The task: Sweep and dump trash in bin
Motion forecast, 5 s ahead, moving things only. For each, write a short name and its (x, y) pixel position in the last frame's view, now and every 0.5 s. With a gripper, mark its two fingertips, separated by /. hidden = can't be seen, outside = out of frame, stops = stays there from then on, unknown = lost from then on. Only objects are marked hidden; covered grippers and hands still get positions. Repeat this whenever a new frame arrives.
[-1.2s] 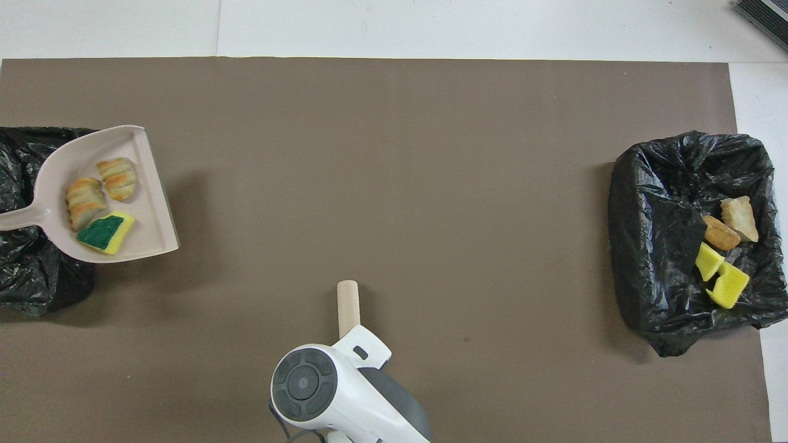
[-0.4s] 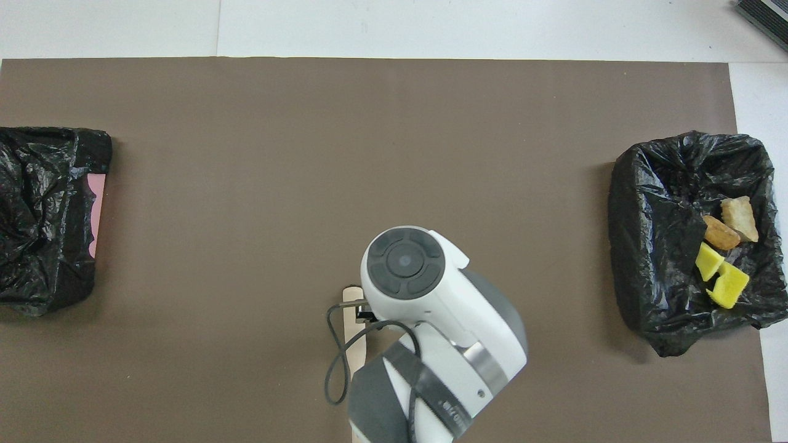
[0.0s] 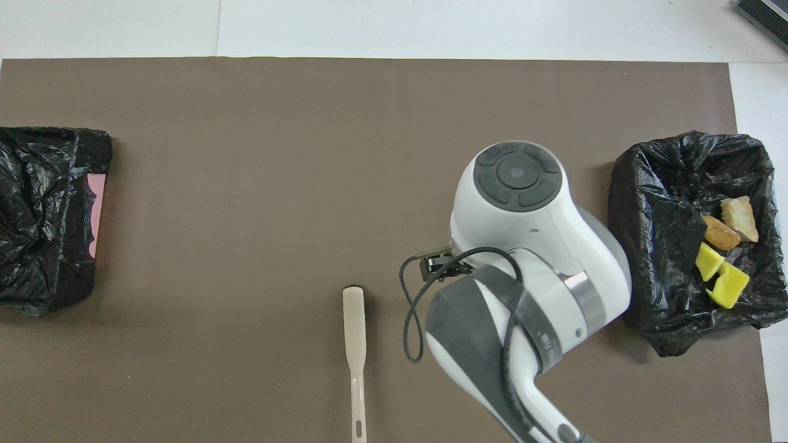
beige dustpan: hidden hidden (0, 185) (75, 161) (168, 141) (248, 136) (309, 142) (325, 147) (346, 164) stops
robot's left gripper: outside outside outside outside (129, 198)/(115, 187) (220, 197)/(204, 191) (299, 206)/(282, 202) (341, 208)/(325, 206) (345, 217)/(330, 216) (344, 221)/(328, 219) (348, 209)/(305, 207)
robot's right gripper: (492, 263)/(439, 274) (582, 217)/(526, 232) (631, 209)/(572, 219) (714, 192)/(649, 191) (743, 200)/(680, 193) (737, 205)/(674, 199) stops

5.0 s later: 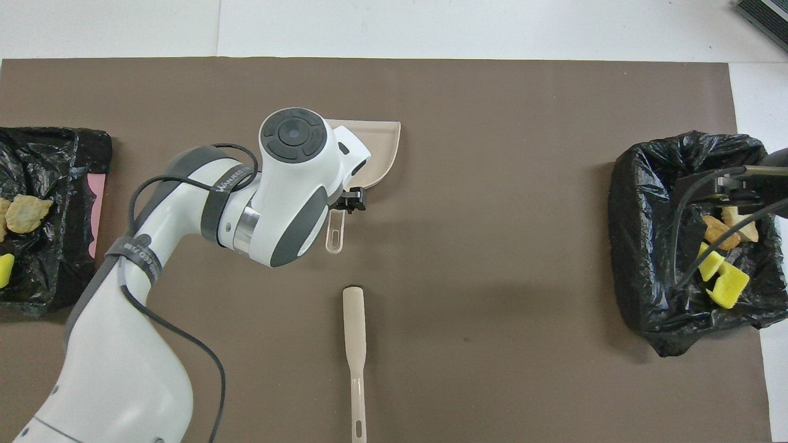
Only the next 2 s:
robot's left gripper: (346, 205)/(300, 204) (230, 175)/(174, 169) (57, 193)/outside (28, 211)/outside (31, 206)/outside

